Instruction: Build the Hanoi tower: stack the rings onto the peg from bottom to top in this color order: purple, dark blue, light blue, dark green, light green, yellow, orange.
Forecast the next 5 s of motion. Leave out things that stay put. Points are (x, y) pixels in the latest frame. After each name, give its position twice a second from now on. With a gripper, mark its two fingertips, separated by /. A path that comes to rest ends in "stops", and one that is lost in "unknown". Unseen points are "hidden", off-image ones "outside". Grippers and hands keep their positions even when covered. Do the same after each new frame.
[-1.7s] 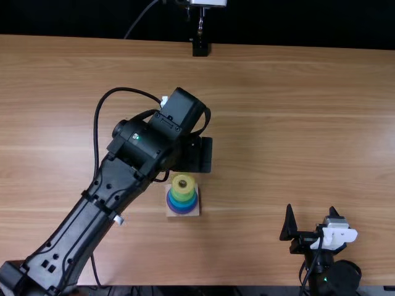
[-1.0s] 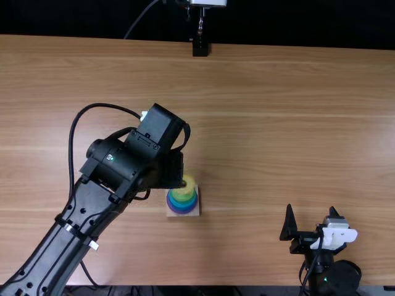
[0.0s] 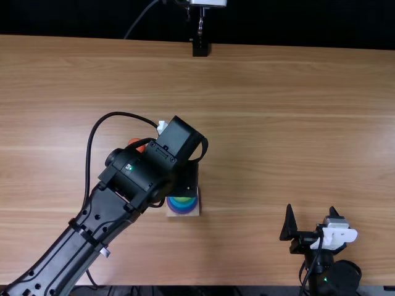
robot's left gripper: (182, 179)/(182, 179) (186, 177)/(186, 177) (180, 175)/(191, 176) (146, 157)/(177, 155) (114, 152)/(149, 153) (107, 152)/(143, 155) (111, 148)/(146, 152) (115, 142)/(149, 145) (114, 143)/(149, 146) (115, 143)/(149, 146) (116, 147)/(151, 149)

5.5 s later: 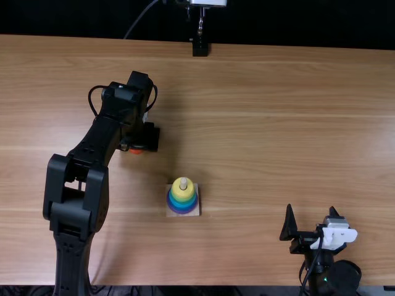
robot's left gripper: (120, 146)/(149, 149) (127, 147)/(143, 148) (126, 144)/(143, 145) (132, 143)/(150, 145) (132, 164)/(153, 167) (153, 176)/(174, 179) (165, 183)/(186, 186) (171, 184)/(192, 187) (174, 182)/(194, 185) (172, 185)/(192, 188) (163, 184)/(193, 188)

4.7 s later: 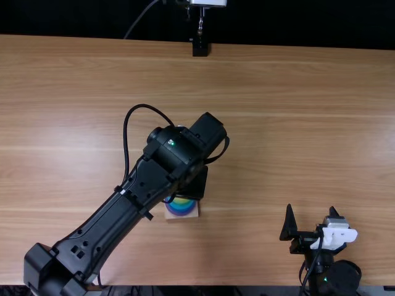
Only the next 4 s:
robot's left gripper: (170, 186)/(190, 190) (162, 184)/(195, 189) (164, 147)/(203, 148) (99, 107)/(141, 101) (56, 123)/(99, 117) (51, 152)/(95, 150) (57, 190)/(100, 190) (63, 196)/(105, 199) (66, 203)/(107, 206)

